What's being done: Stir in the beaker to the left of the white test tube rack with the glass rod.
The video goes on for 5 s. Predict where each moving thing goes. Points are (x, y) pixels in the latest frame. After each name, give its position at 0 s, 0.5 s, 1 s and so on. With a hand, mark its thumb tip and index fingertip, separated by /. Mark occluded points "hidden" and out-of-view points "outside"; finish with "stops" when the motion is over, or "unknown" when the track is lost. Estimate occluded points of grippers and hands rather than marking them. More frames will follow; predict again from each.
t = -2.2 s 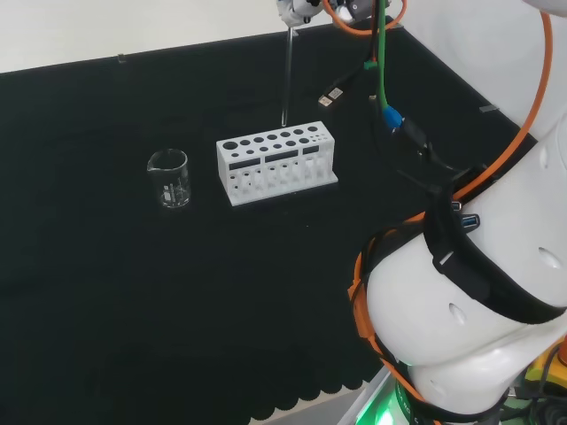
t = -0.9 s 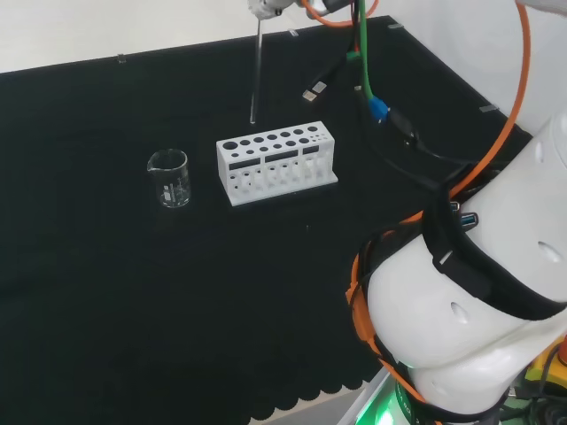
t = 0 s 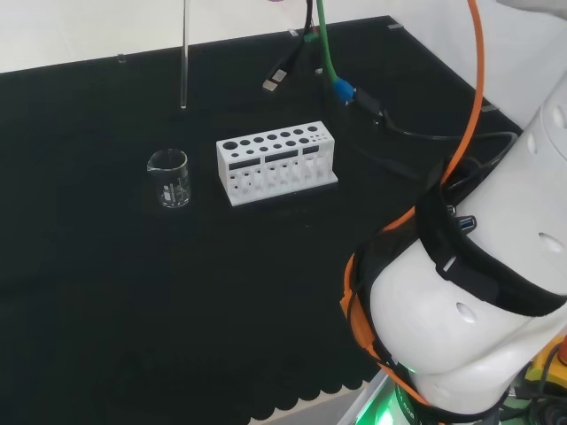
glass rod: (185, 45) (164, 50) (158, 65) (158, 74) (161, 81) (164, 92) (163, 104) (167, 116) (165, 127) (156, 135) (152, 130)
robot hand: outside (167, 0)/(159, 0) (159, 12)/(152, 7) (159, 21)/(151, 16) (163, 29)/(155, 25) (165, 41)/(157, 36) (162, 55)/(154, 49) (165, 67)/(158, 61) (163, 81)/(155, 75) (153, 89)/(144, 84) (145, 83)/(136, 78)

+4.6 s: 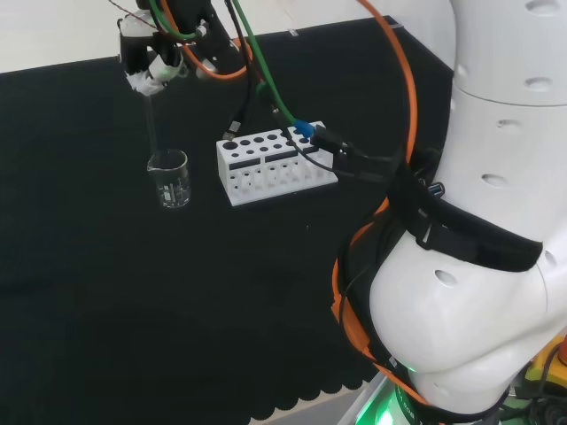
glass rod: (153, 135) (152, 129) (169, 127) (168, 135) (166, 143) (171, 136) (176, 130) (170, 134) (163, 138) (163, 137) (174, 136)
robot hand: (149, 89)/(140, 84) (144, 81)/(136, 76) (170, 79)/(162, 73) (169, 89)/(161, 84) (166, 97)/(158, 93) (171, 90)/(163, 85) (178, 82)/(170, 77) (171, 87)/(163, 81) (163, 91)/(155, 86) (162, 91)/(154, 85) (175, 89)/(167, 83)

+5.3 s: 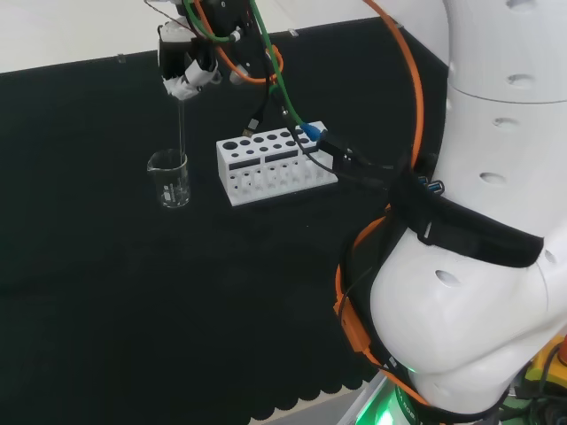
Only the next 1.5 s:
glass rod: (182, 140) (167, 143) (155, 136) (154, 134)
robot hand: (184, 93)/(176, 88) (168, 97)/(160, 92) (155, 89)/(146, 84) (152, 86)/(143, 81)

